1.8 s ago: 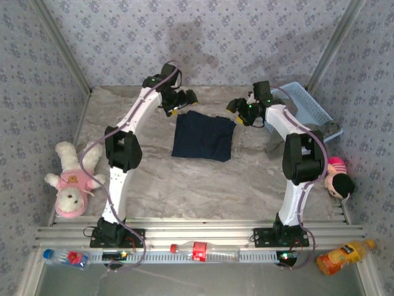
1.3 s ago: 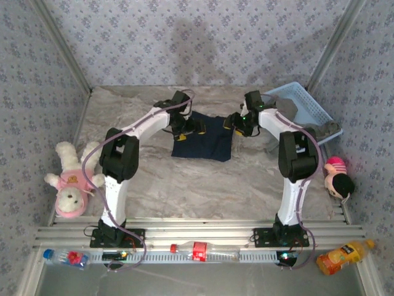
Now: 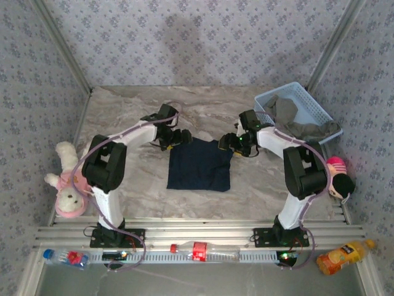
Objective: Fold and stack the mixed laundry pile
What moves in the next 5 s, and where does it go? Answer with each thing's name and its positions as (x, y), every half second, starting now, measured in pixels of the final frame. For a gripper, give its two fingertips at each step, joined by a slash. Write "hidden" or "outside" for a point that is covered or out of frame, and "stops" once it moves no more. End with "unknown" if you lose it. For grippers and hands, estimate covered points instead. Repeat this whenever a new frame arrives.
folded navy garment: (199, 165) (198, 163) (199, 160) (195, 158) (195, 158) (195, 157) (195, 155) (195, 154) (196, 156) (204, 155) (204, 156)
robot's left gripper: (173, 147)/(189, 142) (183, 140)/(193, 137) (190, 140)/(190, 140) (169, 140)/(176, 137) (167, 139)/(180, 135) (169, 178)/(179, 175) (164, 172)/(174, 170) (176, 161)/(186, 159) (178, 166)/(188, 164) (180, 144)/(193, 144) (198, 170)/(207, 171)
robot's right gripper: (221, 147)/(234, 152) (222, 149)/(225, 150) (224, 146)/(225, 146) (214, 130)/(222, 133) (224, 136)/(234, 139) (223, 172)/(227, 174) (227, 166)/(227, 166) (223, 149)/(227, 150) (218, 169)/(219, 170) (223, 148)/(229, 149) (228, 153)/(241, 156)

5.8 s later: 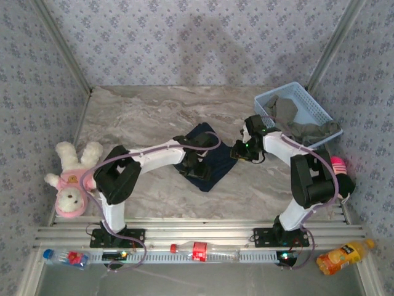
folded navy garment: (203, 157) (203, 157) (208, 160) (208, 160) (208, 160) (208, 160) (208, 160) (207, 161) (207, 161) (206, 160) (177, 143)
robot's left gripper: (191, 174)/(204, 177) (174, 164)/(185, 163) (176, 151)/(189, 150) (186, 160)/(198, 157) (183, 168)/(197, 167) (183, 177)/(197, 177) (181, 178)/(195, 178) (184, 167)/(198, 166) (178, 164)/(196, 164) (189, 161)/(208, 164) (160, 144)/(178, 143)
robot's right gripper: (234, 156)/(239, 157) (230, 147)/(232, 148) (224, 168)/(227, 169) (220, 150)/(223, 151) (228, 147)/(236, 152) (226, 174)/(234, 177) (240, 181)/(244, 182) (223, 173)/(225, 174) (225, 161)/(242, 169) (255, 124)/(270, 138) (275, 109)/(290, 124)

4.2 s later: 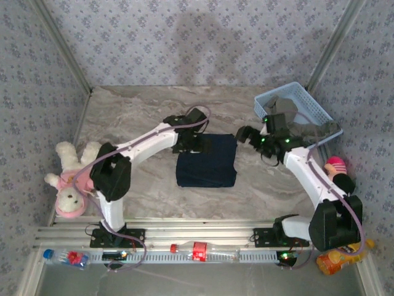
folded navy garment: (207, 161) (206, 160) (158, 133) (134, 118) (125, 113) stops
gray drawstring shorts: (294, 128) (294, 128) (294, 128) (294, 128) (293, 127) (289, 111) (256, 96) (207, 117) (201, 163) (199, 159) (195, 149)
robot's left gripper: (183, 151)/(205, 151) (187, 159)/(207, 161) (143, 135)/(160, 133) (117, 125)/(129, 115) (114, 108)/(126, 94) (143, 98)/(163, 91) (141, 115)/(160, 105) (131, 130)/(149, 119) (149, 157)/(168, 149) (155, 171)/(168, 167) (157, 146)/(157, 146)
robot's right gripper: (239, 137)/(256, 147) (258, 118)/(273, 131) (282, 114)/(297, 129) (280, 122)/(295, 135) (286, 126)/(286, 126) (300, 88)/(301, 88) (270, 41)/(270, 42) (228, 93)/(235, 101) (219, 146)/(234, 150) (196, 174)/(202, 171) (218, 142)/(219, 142)

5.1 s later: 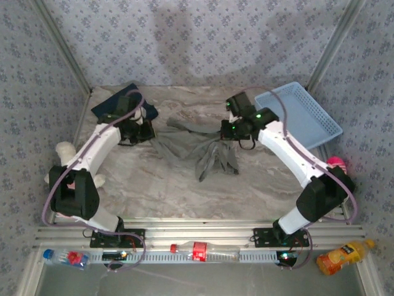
gray drawstring shorts: (195, 147) (199, 147) (203, 148) (203, 143) (187, 111) (186, 96) (191, 77) (195, 104) (197, 147) (197, 156) (197, 159)
robot's left gripper: (153, 137)/(153, 136) (161, 139)/(161, 138) (150, 158)/(168, 151) (167, 150)/(167, 150) (148, 74)/(149, 73) (153, 74)/(153, 74) (153, 29)/(154, 28) (164, 87)/(165, 86) (146, 172)/(161, 163) (141, 192)/(155, 180) (151, 194)/(156, 182)
robot's right gripper: (225, 134)/(226, 134) (245, 122)/(256, 126) (215, 166)/(233, 165) (235, 170)/(235, 170) (244, 82)/(244, 82) (247, 88)/(248, 88) (257, 45)/(257, 45) (247, 120)/(247, 120) (238, 182)/(254, 189) (245, 184)/(261, 194) (242, 186)/(247, 190)

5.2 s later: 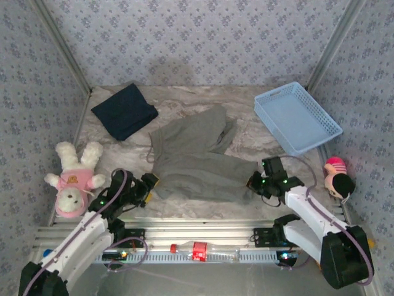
gray drawstring shorts: (198, 158) (209, 157) (209, 157) (205, 157) (202, 156) (199, 156) (200, 156) (202, 153) (201, 147) (202, 95) (200, 112)
robot's left gripper: (151, 194)/(158, 181) (161, 194)/(168, 184) (177, 197)/(184, 190) (179, 192)/(180, 191) (150, 177)/(154, 176) (145, 190)/(157, 180) (151, 194)/(158, 184) (152, 183)/(155, 179) (155, 171)/(155, 170) (152, 79)/(152, 79) (142, 71)/(143, 70)
robot's right gripper: (249, 184)/(249, 185) (264, 164)/(264, 164) (264, 163)/(264, 164) (266, 165)/(266, 165) (248, 170)/(254, 173) (251, 177)/(265, 185) (247, 185)/(255, 193) (248, 181)/(251, 183) (250, 174)/(251, 174) (248, 72)/(248, 72) (256, 72)/(256, 72)

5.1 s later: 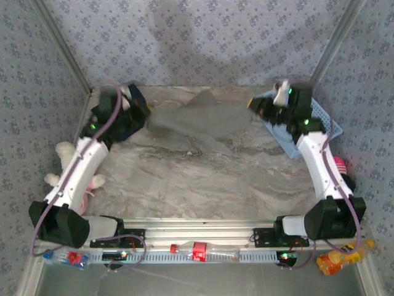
gray drawstring shorts: (200, 120) (196, 144) (195, 153) (195, 151) (198, 128) (201, 55) (198, 136) (198, 166) (199, 169) (198, 166) (198, 163)
robot's left gripper: (150, 109)/(150, 109) (154, 175)/(154, 175) (150, 188)/(150, 187) (151, 187)/(151, 187) (157, 133)/(158, 133) (147, 26)/(148, 25) (157, 161)/(157, 160) (143, 166)/(155, 155) (161, 129)/(163, 127) (158, 134)/(160, 133) (152, 139)/(158, 135)
robot's right gripper: (248, 103)/(251, 106) (243, 164)/(259, 176) (243, 183)/(251, 190) (247, 182)/(247, 182) (247, 144)/(248, 144) (264, 29)/(264, 29) (246, 147)/(247, 148) (241, 163)/(248, 168) (227, 127)/(235, 130) (234, 135)/(239, 137) (241, 121)/(246, 125)

